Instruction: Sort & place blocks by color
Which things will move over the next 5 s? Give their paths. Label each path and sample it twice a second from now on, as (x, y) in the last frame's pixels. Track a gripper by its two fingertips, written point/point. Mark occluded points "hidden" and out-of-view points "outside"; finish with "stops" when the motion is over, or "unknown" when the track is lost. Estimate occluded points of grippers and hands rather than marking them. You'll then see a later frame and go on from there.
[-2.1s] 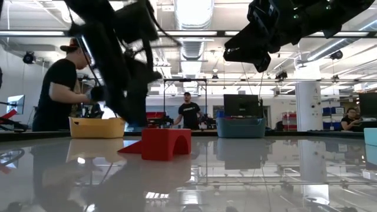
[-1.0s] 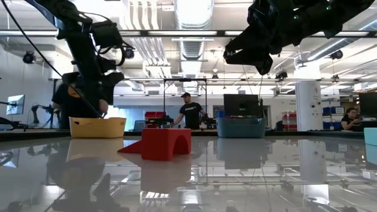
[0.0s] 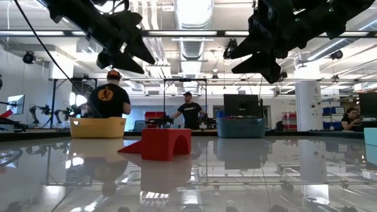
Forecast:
red arch block: (166, 144) (166, 144) (166, 144) (166, 144) (166, 144) (191, 120) (217, 96) (229, 85) (238, 114) hidden hidden
robot's left gripper: (142, 71)/(151, 63) (142, 71)/(152, 62) (143, 69)/(152, 61) (145, 66)/(152, 57) (147, 63)/(153, 54) (147, 63)/(153, 55) (147, 64)/(153, 55) (147, 66)/(153, 57) (147, 66)/(153, 58) (147, 66)/(153, 58) (147, 57)/(151, 41)
robot's right gripper: (231, 57)/(233, 70) (234, 55)/(236, 69) (315, 63)/(313, 71) (212, 73)/(194, 73) (183, 123)/(162, 121) (176, 146)/(163, 143) (204, 113)/(192, 114) (225, 83)/(222, 83) (233, 109)/(234, 108) (238, 108)/(240, 107) (250, 91)/(250, 93)

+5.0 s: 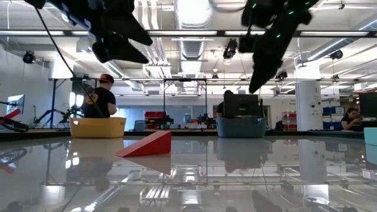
light teal block: (374, 137) (374, 137) (374, 137) (374, 137) (372, 136) (333, 116) (264, 55) (229, 19) (223, 14) (223, 14) (169, 59)
robot's left gripper: (146, 59)/(150, 42) (159, 59)/(166, 39) (160, 46)/(164, 27) (157, 50)/(162, 37) (158, 48)/(163, 35) (161, 39)/(167, 22) (169, 24)/outside outside (208, 7)/outside (214, 4)/outside (191, 41)/(196, 30)
robot's right gripper: (251, 89)/(251, 91) (315, 67)/(323, 78) (363, 103)/outside outside outside (352, 130)/(360, 128) (254, 68)/(254, 72) (222, 10)/(218, 17) (220, 7)/(215, 14) (222, 6)/(214, 18) (240, 16)/(230, 33)

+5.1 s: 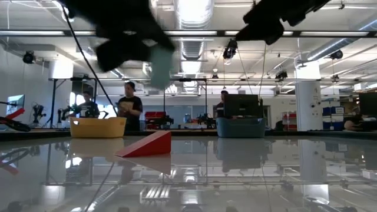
red wedge block: (150, 146) (150, 146) (150, 146) (150, 146) (150, 146) (151, 145) (168, 93) (195, 6) (200, 8) (203, 9) (208, 12)
robot's left gripper: (170, 56)/(175, 45) outside outside (114, 73)/(118, 60) (136, 133)/(143, 136) (137, 141)/(142, 144) (145, 115)/(149, 115) (187, 10)/(188, 1) (190, 11)/(191, 3) (193, 17)/(195, 11) (195, 16)/(198, 8)
robot's right gripper: (245, 20)/(236, 37) (250, 25)/(243, 38) (251, 31)/(243, 43) (278, 49)/(266, 58) (271, 40)/(259, 51) (264, 32)/(254, 45) (250, 11)/(238, 27) outside outside/(215, 5) outside/(209, 5) outside/(207, 6)

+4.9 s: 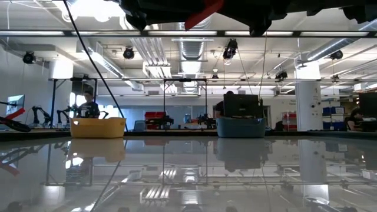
red wedge block: (204, 8) (223, 27) (245, 90) (248, 120) stops
robot's left gripper: (195, 15)/(197, 9) (188, 21)/(191, 12) (169, 21)/(173, 15) (169, 32)/(173, 29) (145, 45)/(144, 44) (110, 46)/(109, 46) (95, 57)/(95, 57) (92, 54)/(92, 54) stops
robot's right gripper: outside/(207, 6) (218, 17)/(217, 23) (241, 85)/(244, 84) (233, 106)/(242, 106) (227, 89)/(232, 91) (238, 57)/(237, 59) (268, 44)/(267, 45) (287, 39)/(286, 39) (301, 24)/(300, 25) (299, 32)/(298, 33) (299, 33)/(297, 34)

